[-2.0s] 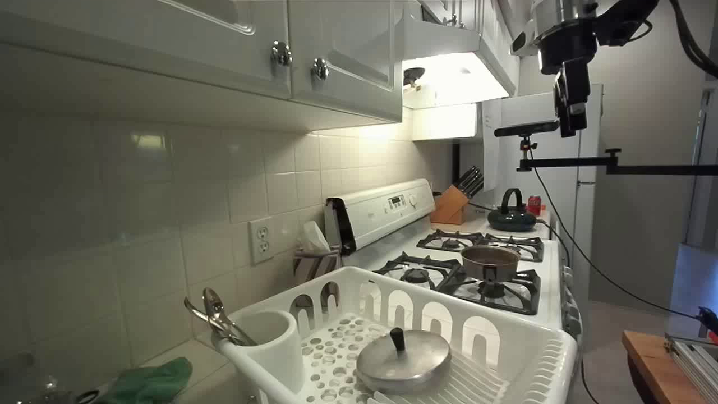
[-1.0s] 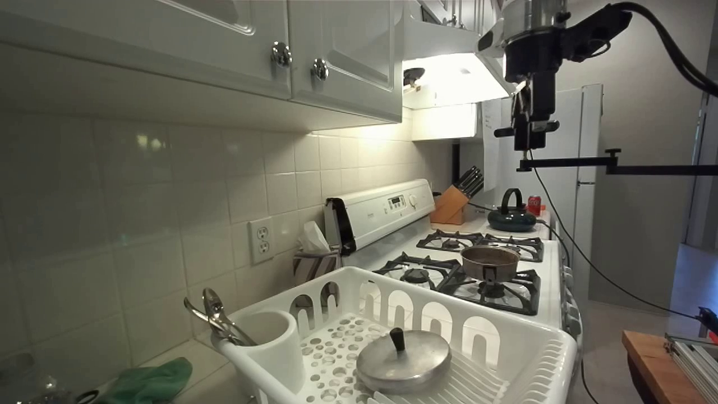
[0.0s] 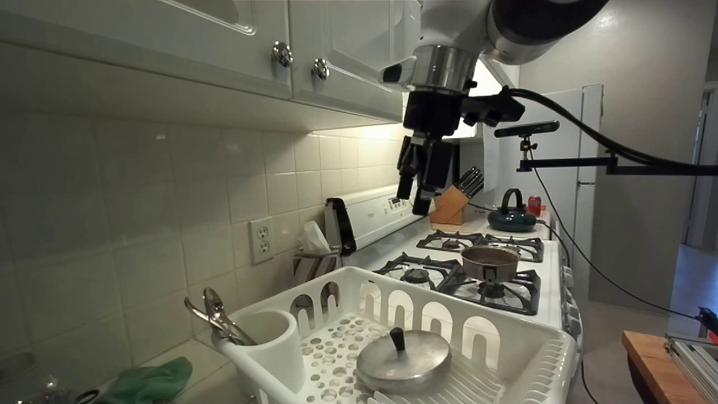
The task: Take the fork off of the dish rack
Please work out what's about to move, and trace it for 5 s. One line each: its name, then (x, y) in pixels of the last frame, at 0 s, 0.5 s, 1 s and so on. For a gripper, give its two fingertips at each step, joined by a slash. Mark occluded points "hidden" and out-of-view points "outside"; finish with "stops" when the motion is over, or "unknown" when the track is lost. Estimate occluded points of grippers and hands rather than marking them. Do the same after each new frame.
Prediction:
gripper: (404, 199)/(419, 214) (369, 225)/(384, 247) (362, 229)/(376, 252) (328, 237)/(331, 262) (286, 271)/(280, 303) (255, 291)/(233, 327) (239, 301)/(202, 341) (230, 302)/(187, 343) (221, 308)/(174, 350) (212, 311)/(172, 346) (203, 315)/(175, 337)

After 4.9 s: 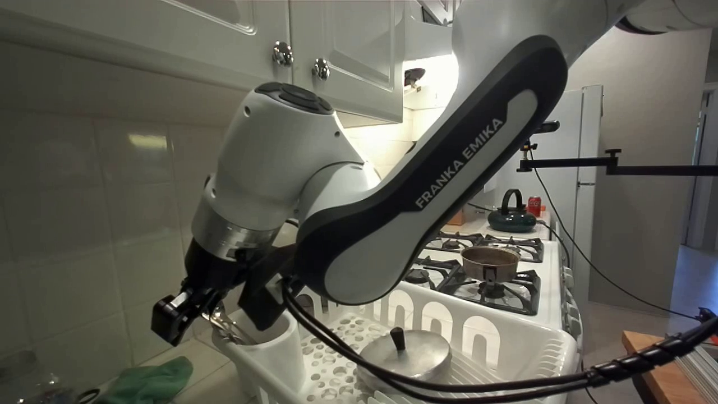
silver metal fork: (233, 325) (228, 329) (225, 331) (225, 331) (227, 332) (228, 331) (227, 310) (237, 286) (290, 270) (325, 267) (344, 267)
gripper: (207, 312)/(172, 341) (196, 319)/(188, 325) (197, 317)/(184, 327) (204, 316)/(177, 338) (203, 328)/(201, 329) (204, 325)/(202, 327) (189, 292)/(187, 293) (200, 272)/(198, 273) (250, 259)/(248, 260) (288, 258)/(287, 259) (313, 261)/(312, 262)

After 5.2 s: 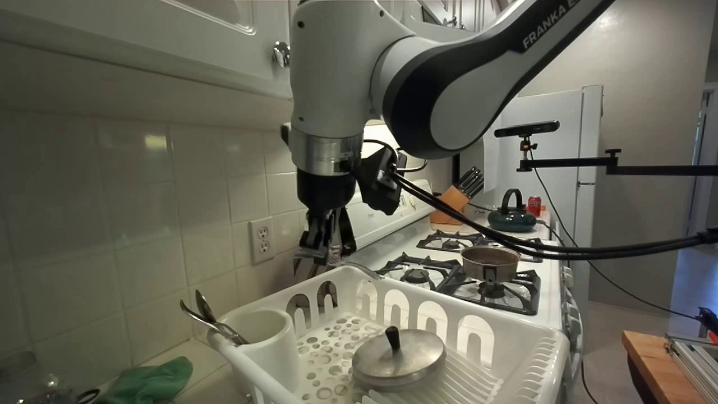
silver metal fork: (350, 266) (358, 265) (351, 264) (362, 258) (394, 255) (425, 252) (429, 260) (428, 274) (432, 291) (440, 307) (447, 309)
gripper: (321, 261)/(321, 262) (333, 259)/(332, 260) (324, 258)/(324, 259) (336, 251)/(335, 253) (361, 242)/(360, 243) (397, 235)/(396, 235) (405, 240)/(404, 240) (407, 254)/(406, 254) (410, 272)/(409, 272) (416, 276)/(415, 276) (421, 277)/(420, 278)

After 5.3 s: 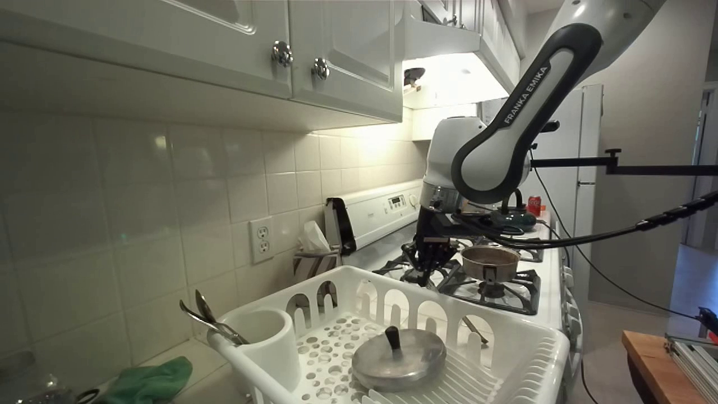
silver metal fork: (452, 311) (455, 315) (458, 319) (460, 322) (459, 325) stops
gripper: (423, 284)/(422, 285) (423, 294)/(422, 295) (425, 305)/(424, 305) (428, 313)/(427, 313) (428, 320)/(427, 320) (430, 319)/(422, 322) (437, 311)/(413, 319) (431, 287)/(403, 297) (423, 261)/(397, 273) (413, 232)/(387, 244) (416, 220)/(390, 232)

